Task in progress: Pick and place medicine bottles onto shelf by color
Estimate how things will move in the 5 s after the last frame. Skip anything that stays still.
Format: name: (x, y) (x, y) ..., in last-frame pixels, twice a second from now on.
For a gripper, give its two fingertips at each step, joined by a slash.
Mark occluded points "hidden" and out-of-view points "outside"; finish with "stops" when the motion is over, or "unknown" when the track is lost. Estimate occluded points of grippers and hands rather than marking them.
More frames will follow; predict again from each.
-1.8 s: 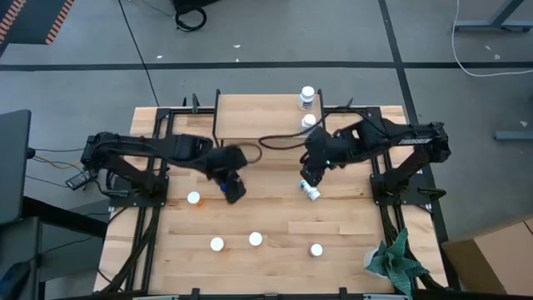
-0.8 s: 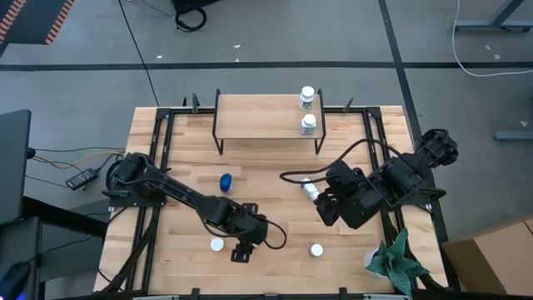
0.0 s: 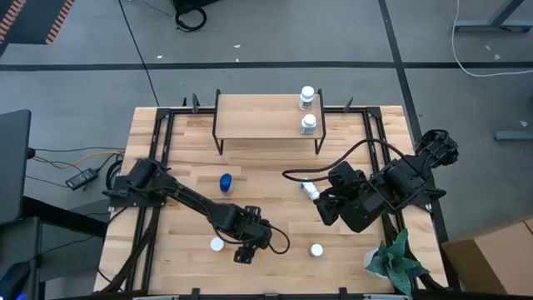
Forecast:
robot's left gripper: (258, 229)/(255, 249) (260, 229)/(257, 247) (260, 226)/(258, 239) (270, 184)/(271, 196) (272, 116)/(275, 128) (265, 109)/(267, 121) (264, 112)/(266, 124) (266, 108)/(270, 123) (265, 89)/(271, 105) (268, 105)/(270, 113) (269, 108)/(269, 108)
robot's right gripper: (314, 201)/(326, 192) (314, 201)/(326, 192) (314, 202)/(326, 192) (318, 201)/(328, 190) (316, 188)/(327, 177) (308, 151)/(322, 144) (304, 144)/(318, 136) stops

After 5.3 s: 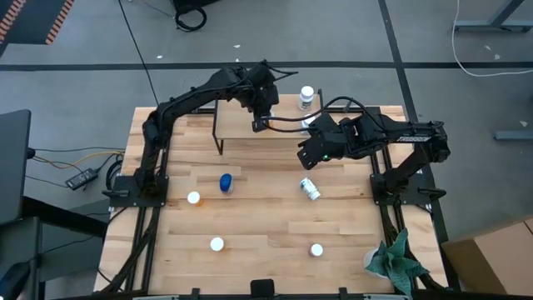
orange pill bottle with white cap: (269, 120) (271, 121) (273, 122) (274, 121) (274, 120) (275, 119) (278, 116) (284, 109) hidden hidden hidden
robot's left gripper: (270, 116)/(270, 116) (271, 122)/(271, 122) (274, 120)/(274, 121) (275, 109)/(276, 112) (268, 130)/(268, 133) (270, 131)/(271, 132) (276, 126)/(276, 126) (279, 118)/(279, 119) (280, 119)/(280, 120) (300, 120)/(300, 122) (296, 109)/(297, 114)
robot's right gripper: (305, 146)/(318, 137) (305, 146)/(318, 137) (305, 146)/(318, 137) (305, 146)/(318, 137) (305, 146)/(318, 137) (305, 146)/(318, 137) (305, 147)/(317, 139) (305, 151)/(317, 143) (305, 152)/(317, 144) stops

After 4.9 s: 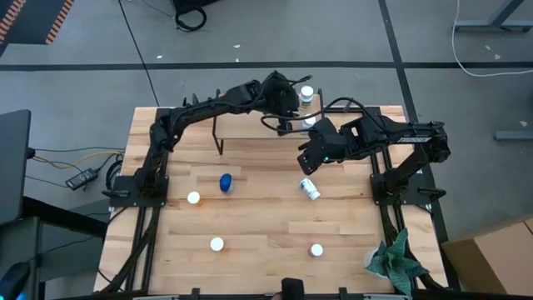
robot's left gripper: (297, 111)/(298, 115) (292, 107)/(293, 112) (288, 110)/(289, 115) (279, 104)/(281, 109) (255, 113)/(259, 121) (236, 147)/(240, 159) (234, 169)/(232, 183) (203, 184)/(203, 196) (188, 189)/(191, 202) (187, 189)/(195, 204) (193, 191)/(201, 206)
robot's right gripper: (305, 155)/(317, 148) (305, 155)/(317, 148) (305, 155)/(317, 148) (311, 152)/(324, 144) (321, 183)/(332, 173) (315, 219)/(325, 208) (319, 245)/(333, 241) (311, 235)/(325, 237) (304, 230)/(318, 229) (306, 235)/(320, 231) (306, 235)/(320, 231)

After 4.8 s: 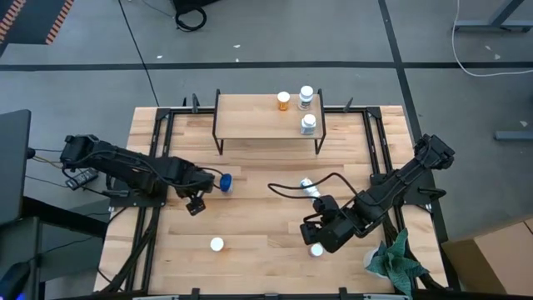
orange pill bottle with white cap: hidden hidden hidden hidden (220, 185) (242, 152) (260, 128) (262, 125) (262, 124) (260, 117) (250, 124)
robot's left gripper: (189, 191)/(197, 205) (193, 192)/(201, 205) (191, 193)/(197, 203) (193, 194)/(199, 204) (214, 177)/(217, 188) (238, 144)/(239, 156) (255, 117)/(257, 129) (256, 118)/(259, 129) (254, 117)/(256, 130) (253, 112)/(255, 124) (240, 118)/(242, 131)
robot's right gripper: (306, 235)/(320, 231) (307, 235)/(320, 231) (307, 235)/(320, 231) (307, 235)/(320, 231) (306, 235)/(320, 232) (304, 233)/(317, 232) (299, 226)/(313, 225) (298, 223)/(311, 222) (297, 221)/(310, 220) (297, 220)/(310, 219) (294, 215)/(307, 214)

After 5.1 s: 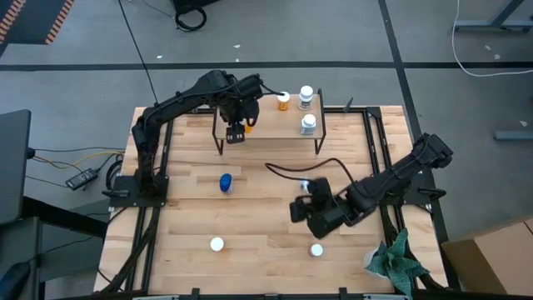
orange pill bottle with white cap: (247, 126) (247, 132) (251, 137) (254, 141) (256, 142) (256, 139) (256, 131) (259, 126) stops
robot's left gripper: (238, 120)/(239, 133) (240, 126)/(241, 137) (244, 133)/(245, 144) (248, 136)/(250, 146) (251, 135)/(253, 145) (253, 134)/(255, 144) (253, 125)/(256, 136) (259, 113)/(262, 123) (260, 118)/(263, 128) stops
robot's right gripper: (290, 205)/(303, 203) (266, 157)/(277, 146) (264, 143)/(275, 134) (267, 136)/(279, 127) (265, 140)/(275, 130) (262, 143)/(272, 134) (267, 151)/(277, 142) (270, 186)/(280, 177) (270, 194)/(281, 184) stops

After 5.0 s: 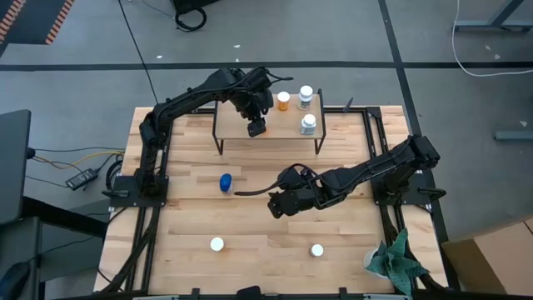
orange pill bottle with white cap: (261, 125) (261, 125) (261, 125) (261, 125) (261, 125) (263, 125) (267, 125) (271, 124) (274, 124) stops
robot's left gripper: (260, 117)/(263, 128) (259, 114)/(263, 127) (250, 110)/(254, 123) (241, 120)/(243, 128) (247, 126)/(247, 126) (251, 127)/(251, 127) (257, 125)/(257, 125) (264, 124)/(264, 124) (269, 124)/(269, 124) stops

